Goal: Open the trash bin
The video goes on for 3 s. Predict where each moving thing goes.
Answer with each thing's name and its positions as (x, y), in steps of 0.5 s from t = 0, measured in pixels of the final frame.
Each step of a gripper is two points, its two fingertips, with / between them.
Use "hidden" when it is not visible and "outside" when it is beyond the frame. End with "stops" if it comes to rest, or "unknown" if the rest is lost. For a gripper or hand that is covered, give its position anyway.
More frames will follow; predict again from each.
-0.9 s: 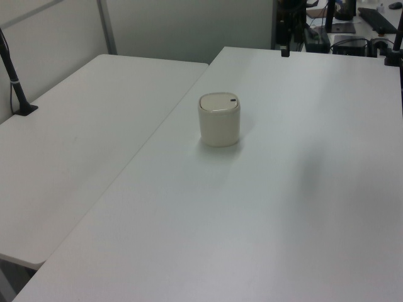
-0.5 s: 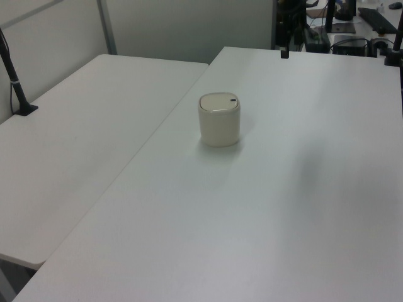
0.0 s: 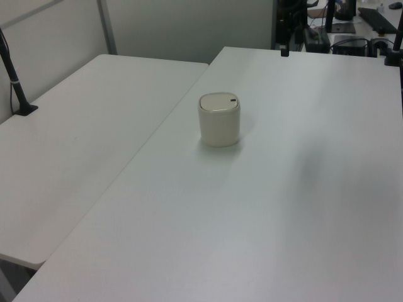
cream trash bin lid: (219, 102) (219, 102) (219, 102) (219, 102) (219, 102) (218, 101) (213, 94)
gripper: (298, 45)/(285, 57) (291, 53)/(279, 64) (260, 62)/(258, 64) (231, 85)/(231, 85) (228, 99)/(228, 99) (228, 100)/(228, 100) (249, 75)/(247, 78)

